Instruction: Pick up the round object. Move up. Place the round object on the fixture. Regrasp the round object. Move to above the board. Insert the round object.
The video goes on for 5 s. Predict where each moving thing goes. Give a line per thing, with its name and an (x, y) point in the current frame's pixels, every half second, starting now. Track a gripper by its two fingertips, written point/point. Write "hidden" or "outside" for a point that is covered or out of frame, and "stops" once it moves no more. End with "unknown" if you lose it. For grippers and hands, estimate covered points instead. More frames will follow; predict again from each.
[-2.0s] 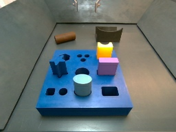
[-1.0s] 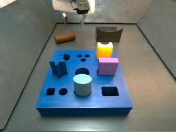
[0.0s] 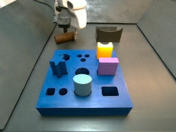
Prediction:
brown cylinder: (65, 37) (65, 37) (64, 37) (64, 37) (64, 35) (63, 29) (61, 20) (60, 11) (60, 2) (65, 3) (73, 5)
gripper: (76, 39)/(67, 33) (73, 42)/(66, 35) (69, 40)/(66, 37) (68, 40)/(66, 37) (69, 40)/(66, 37) (68, 33)/(65, 30) (67, 25)/(64, 23) (66, 16)/(63, 13) (65, 4)/(61, 3) (71, 6)/(66, 5) (81, 8)/(73, 8)

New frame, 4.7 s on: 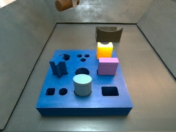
brown cylinder: (67, 4) (76, 6) (86, 3) (95, 1) (101, 0) (106, 0) (110, 4) (110, 16) (109, 22) (109, 27) (109, 27)
gripper: (75, 7)/(69, 6) (84, 9)/(76, 8) (93, 7)/(85, 7) (99, 2)/(91, 3) (105, 1)/(97, 2) (111, 2)/(103, 1) (113, 7)/(106, 7) (112, 22)/(105, 22) (112, 32)/(105, 31) (117, 28)/(102, 28) (119, 18)/(103, 17)

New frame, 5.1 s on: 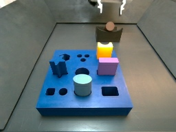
gripper: (120, 15)/(103, 14) (123, 7)/(105, 5) (127, 2)/outside (126, 2)/outside (125, 2)/outside (124, 2)/outside (124, 1)/outside (124, 0)/outside outside outside outside

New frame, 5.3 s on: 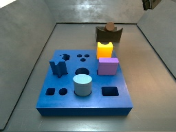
brown cylinder: (109, 27) (109, 27) hidden hidden hidden hidden (123, 10) hidden hidden hidden hidden
gripper: outside (120, 6)/(101, 5) (117, 18)/(100, 18) (116, 28)/(100, 28) (116, 30)/(100, 30) (118, 23)/(111, 23) (131, 7)/(122, 6) outside outside outside outside

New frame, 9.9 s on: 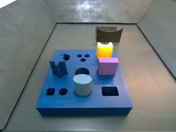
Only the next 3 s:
brown cylinder: hidden (83, 0) (83, 14) (85, 38) (86, 55) (85, 57) (79, 65)
blue board with holes: (84, 82) (84, 82) (84, 82) (84, 82) (84, 82) (84, 82) (80, 82)
purple block: (108, 66) (108, 66) (108, 66) (108, 66) (108, 66) (108, 66) (104, 66)
light blue oval peg: (83, 85) (83, 85) (83, 85) (83, 85) (83, 85) (83, 85) (78, 85)
dark blue star peg: (58, 66) (58, 66) (58, 66) (58, 66) (58, 66) (58, 66) (55, 66)
gripper: outside outside (95, 9)/(76, 6) (94, 37)/(78, 34) (94, 54)/(81, 51) (92, 57)/(79, 54) (86, 65)/(74, 63)

